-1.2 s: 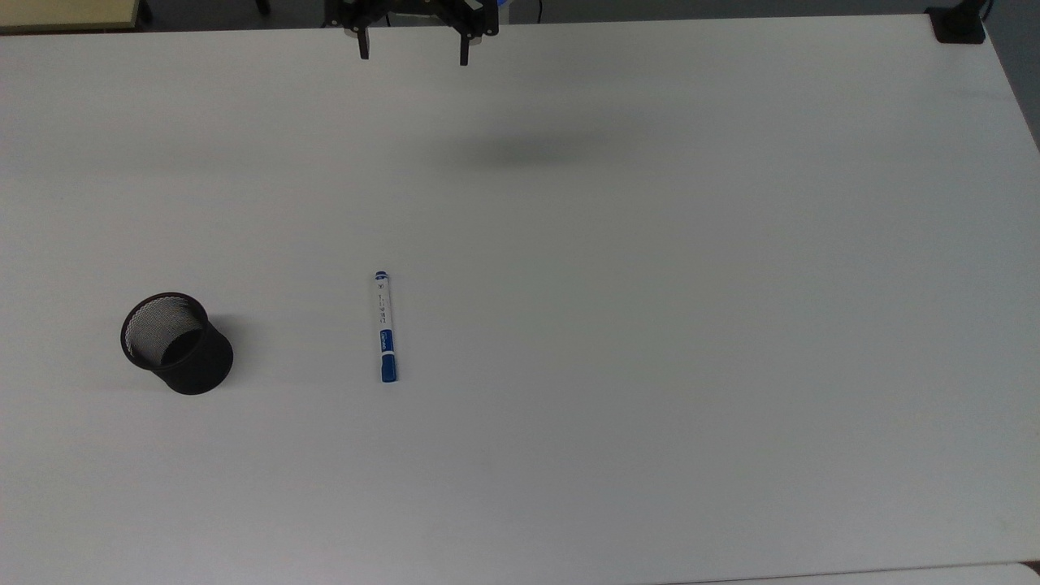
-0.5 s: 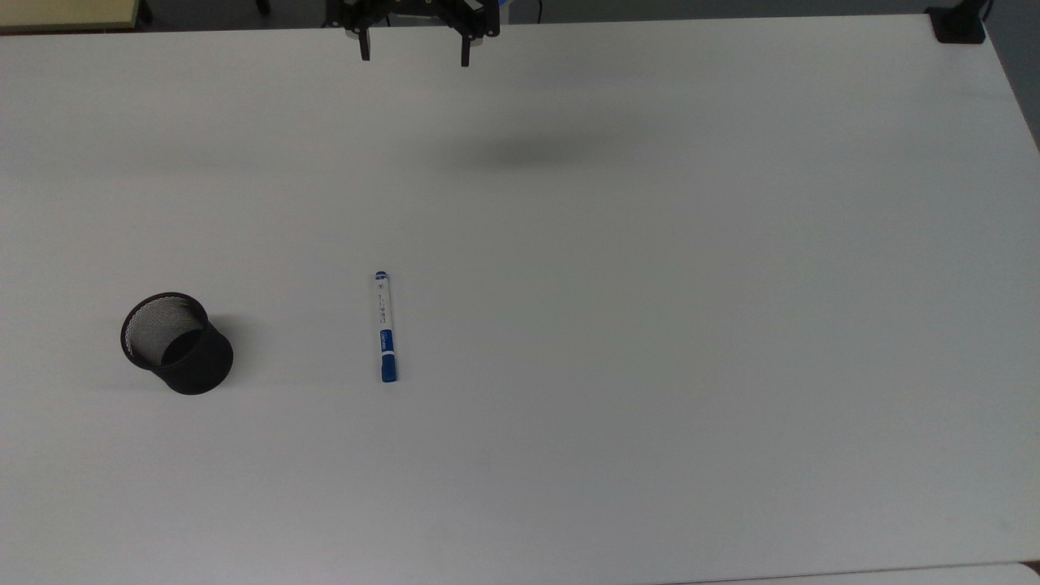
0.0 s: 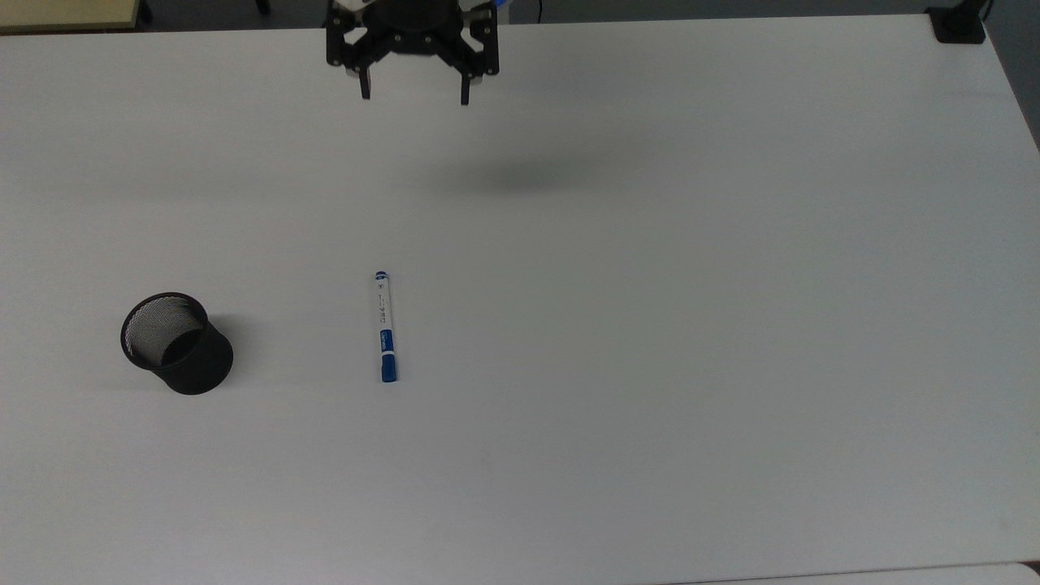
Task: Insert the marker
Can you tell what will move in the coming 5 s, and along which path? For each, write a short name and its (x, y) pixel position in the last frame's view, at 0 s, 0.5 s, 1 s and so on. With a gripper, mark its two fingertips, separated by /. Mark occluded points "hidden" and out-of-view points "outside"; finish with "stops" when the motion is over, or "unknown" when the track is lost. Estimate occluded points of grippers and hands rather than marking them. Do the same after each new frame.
blue and white marker: (385, 327) (385, 327) (385, 327) (385, 327) (386, 327) (368, 330) (294, 318) (177, 305) (124, 329) (130, 341) (151, 344)
gripper: (369, 96)/(458, 102) (342, 207)/(427, 214) (329, 298)/(404, 305) (349, 340)/(401, 345) (367, 366)/(398, 369) (377, 369)/(391, 370) (274, 362)/(290, 365) (123, 331)/(140, 337) (79, 361)/(95, 367) (91, 371)/(106, 377) (96, 371)/(133, 386)

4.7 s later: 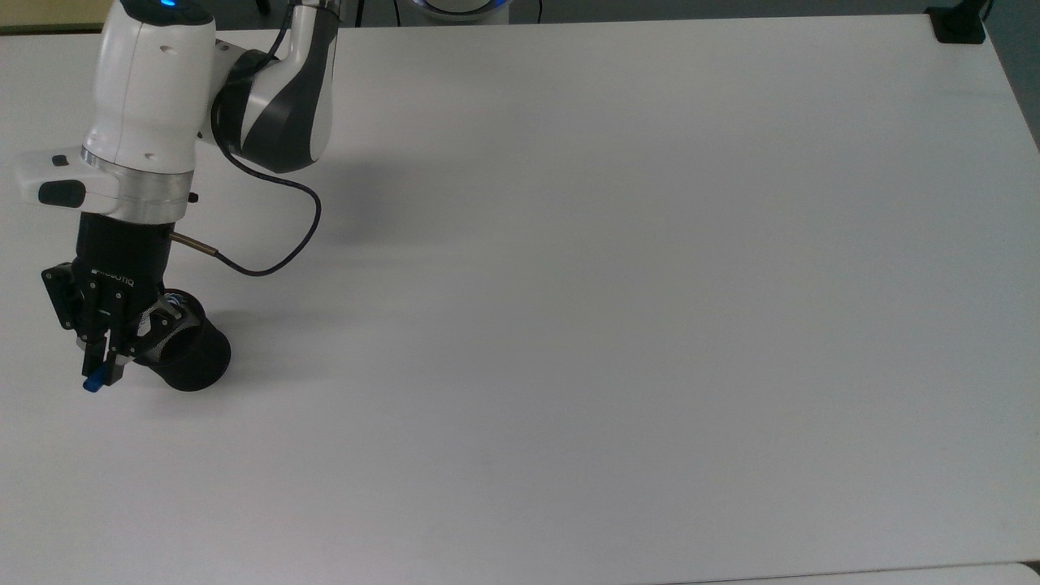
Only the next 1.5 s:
blue and white marker: (133, 343) (160, 345) (172, 346) (172, 346)
gripper: (94, 372)/(111, 379) (94, 367)/(153, 390) (278, 313)/(368, 331) (380, 175)/(470, 187)

